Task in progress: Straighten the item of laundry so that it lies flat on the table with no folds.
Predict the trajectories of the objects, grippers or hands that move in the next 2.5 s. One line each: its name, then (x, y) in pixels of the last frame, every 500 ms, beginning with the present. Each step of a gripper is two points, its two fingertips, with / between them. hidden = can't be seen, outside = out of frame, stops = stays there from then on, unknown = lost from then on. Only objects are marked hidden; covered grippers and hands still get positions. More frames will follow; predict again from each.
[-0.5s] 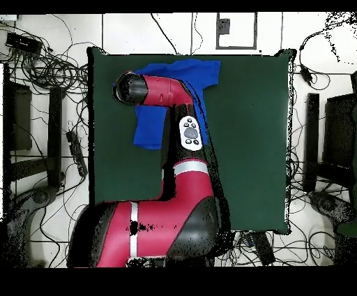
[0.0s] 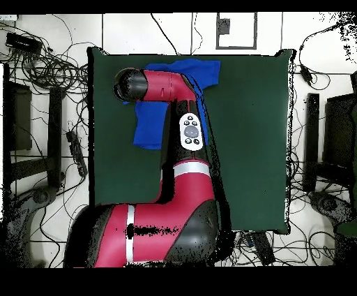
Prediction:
gripper: (134, 78)/(140, 88) (121, 72)/(128, 82) (87, 70)/(94, 80) (92, 77)/(98, 86) (109, 81)/(115, 90) unknown

